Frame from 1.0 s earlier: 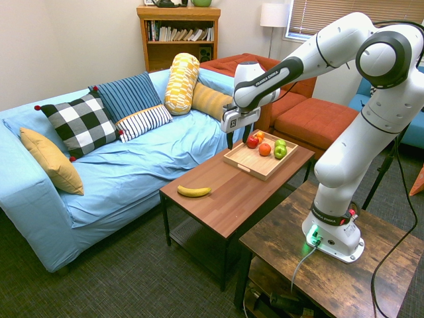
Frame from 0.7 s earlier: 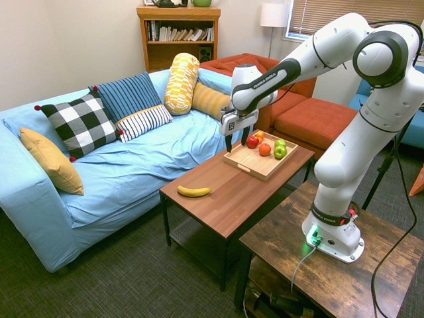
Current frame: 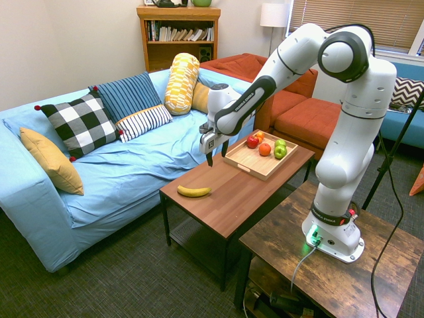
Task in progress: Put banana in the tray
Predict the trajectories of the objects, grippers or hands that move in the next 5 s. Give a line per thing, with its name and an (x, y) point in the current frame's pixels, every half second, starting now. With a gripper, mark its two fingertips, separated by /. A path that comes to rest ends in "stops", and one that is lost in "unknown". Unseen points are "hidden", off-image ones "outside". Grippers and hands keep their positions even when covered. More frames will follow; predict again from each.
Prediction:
yellow banana: (193, 192) (193, 192) (193, 192) (193, 192) (193, 192) (195, 191) (197, 186) (204, 162) (224, 146) (244, 146) (254, 155)
robot gripper: (211, 166)/(223, 156) (197, 182)/(207, 172) (189, 193)/(198, 182) (188, 196)/(197, 185) (188, 198)/(196, 188) (189, 196)/(195, 188) (191, 190)/(195, 184) (197, 165)/(201, 159) (217, 148)/(222, 143) (237, 147)/(243, 144) (247, 156)/(254, 153)

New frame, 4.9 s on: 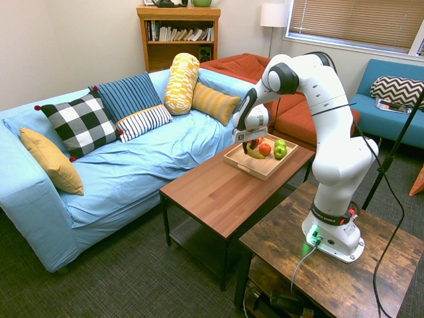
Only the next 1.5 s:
yellow banana: (253, 153) (256, 160) stops
robot gripper: (246, 154)/(252, 150) (249, 161)/(255, 157) (247, 163)/(254, 159) (246, 164)/(254, 160)

